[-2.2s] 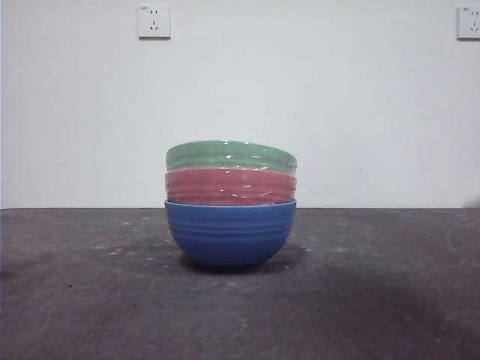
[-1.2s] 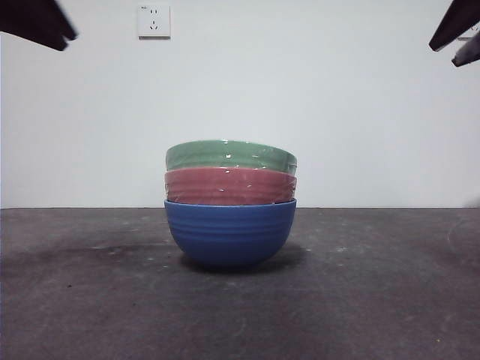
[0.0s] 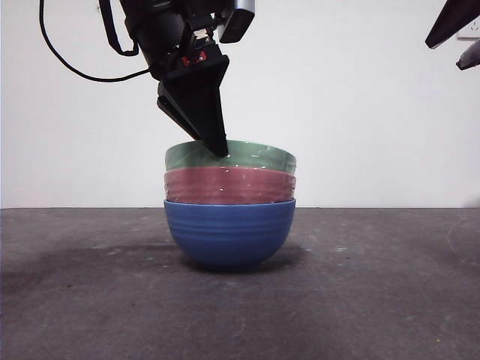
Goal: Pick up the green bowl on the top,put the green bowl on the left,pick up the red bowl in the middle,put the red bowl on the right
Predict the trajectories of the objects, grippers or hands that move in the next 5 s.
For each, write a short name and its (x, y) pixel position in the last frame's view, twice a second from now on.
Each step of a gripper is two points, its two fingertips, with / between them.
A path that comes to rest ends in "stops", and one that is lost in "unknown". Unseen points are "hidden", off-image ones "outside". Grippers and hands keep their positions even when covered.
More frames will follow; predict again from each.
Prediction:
green bowl: (231, 178) (200, 138) (129, 72) (58, 223) (67, 251) (73, 256) stops
red bowl: (230, 203) (222, 203) (224, 204) (224, 204) (224, 204) (224, 204) (224, 204) (233, 203) (290, 149) (376, 117) (386, 209)
blue bowl: (230, 233) (222, 231) (224, 232) (224, 232) (224, 232) (224, 232) (224, 232) (232, 229) (239, 226) (232, 229) (232, 229)
left gripper: (223, 155)/(218, 153) (228, 138)/(223, 136) outside (80, 197)/(74, 190) (99, 223)/(87, 215) (116, 202)/(76, 198) outside outside outside outside outside
right gripper: (429, 46)/(459, 67) (427, 43)/(457, 64) (424, 39)/(454, 60) (418, 35)/(447, 56) (386, 21)/(412, 42) (314, 22)/(334, 41) (210, 133)/(237, 139) (210, 185)/(229, 179) (255, 124)/(261, 118) (332, 81)/(339, 75) (325, 177)/(337, 170)

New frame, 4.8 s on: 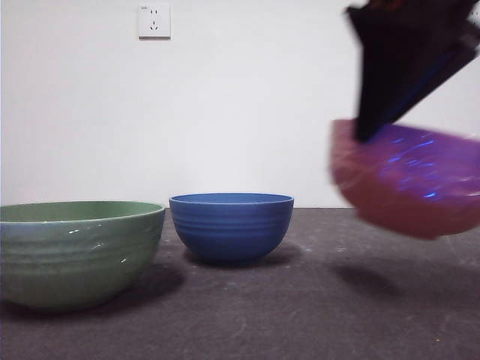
red bowl: (414, 178) (339, 259) stops
right gripper: (361, 140)/(369, 133) (266, 234)/(284, 225) (325, 26)/(344, 31) (407, 35)/(410, 39) (423, 51)/(427, 54) (427, 61)/(431, 65) (427, 61)/(431, 65) (427, 61)/(431, 65) (427, 61)/(431, 65) (427, 61)/(431, 65) (438, 63)/(442, 67)

